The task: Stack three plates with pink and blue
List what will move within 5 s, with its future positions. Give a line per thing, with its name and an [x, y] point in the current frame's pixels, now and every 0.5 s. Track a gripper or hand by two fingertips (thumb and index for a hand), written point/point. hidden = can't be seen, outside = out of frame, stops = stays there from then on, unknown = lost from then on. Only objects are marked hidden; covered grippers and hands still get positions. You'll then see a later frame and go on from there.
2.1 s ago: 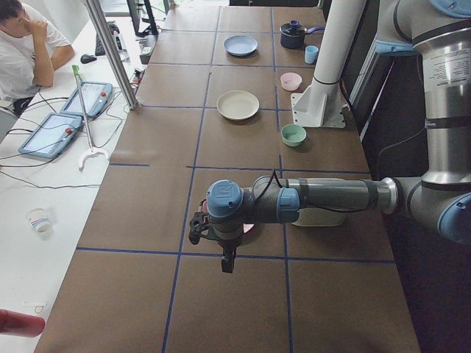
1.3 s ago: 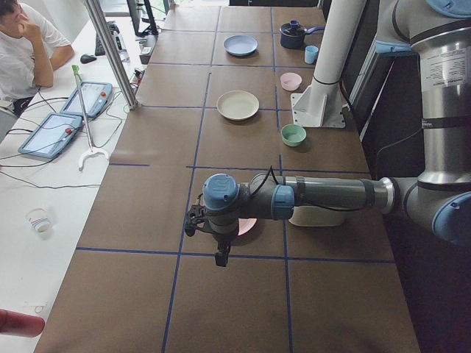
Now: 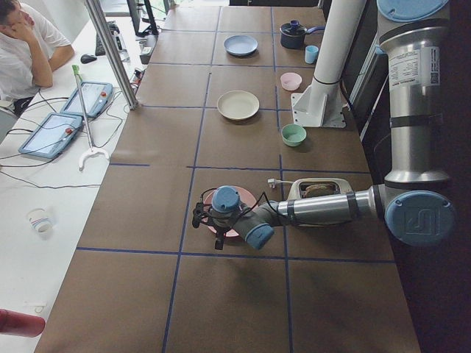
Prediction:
pink plate: [230, 211] [226, 192] [223, 173] [220, 154] [226, 128] [231, 112] [234, 109] [236, 106] stops
hand on the left: [11, 30]/[6, 25] [9, 30]/[4, 25] [7, 31]/[3, 25] [5, 31]/[2, 26] [14, 22]/[15, 15] [19, 19]/[21, 11] [18, 21]/[18, 13] [17, 24]/[16, 16] [17, 23]/[16, 14] [18, 19]/[22, 7] [16, 22]/[18, 11]
robot's left gripper: [221, 246]/[225, 224] [224, 243]/[226, 231] [228, 229]/[228, 228] [221, 186]/[221, 185] [226, 141]/[226, 140] [242, 118]/[242, 118] [246, 115]/[246, 115] [242, 116]/[242, 115] [241, 120]/[240, 114] [226, 133]/[230, 120] [210, 180]/[219, 163]

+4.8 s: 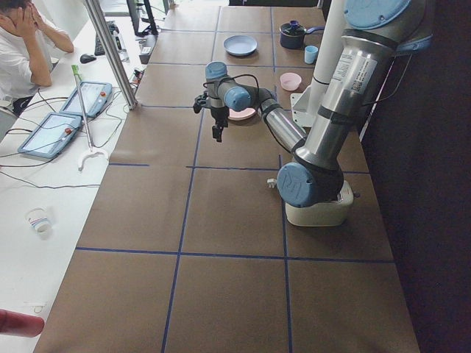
blue plate: [241, 45] [241, 45] [241, 45] [241, 45] [241, 45] [238, 46] [234, 48] [230, 51] [226, 65] [225, 78] [230, 87]
robot's left gripper: [215, 153]/[222, 139] [215, 221]/[225, 199] [232, 261]/[240, 234] [233, 260]/[241, 233] [234, 257]/[241, 230] stops
robot's right gripper: [245, 9]/[243, 4] [242, 9]/[240, 5] [241, 19]/[240, 14] [240, 35]/[240, 31] [243, 42]/[243, 38] [244, 43]/[244, 41] [243, 42]/[243, 42] [231, 44]/[231, 44] [226, 63]/[226, 63] [231, 81]/[232, 81] [238, 89]/[238, 89]

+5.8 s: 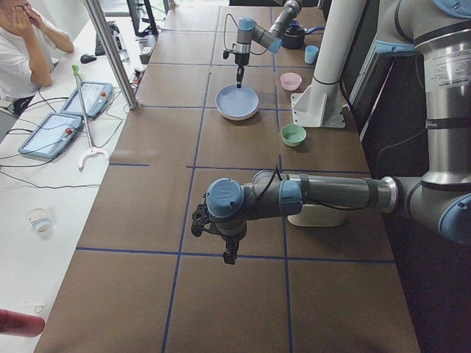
robot's right gripper: [239, 89]/[239, 88] [235, 84]/[237, 81] [221, 62]/[222, 57] [222, 32]/[220, 27] [243, 12]/[240, 7] [250, 9]/[248, 4] stops

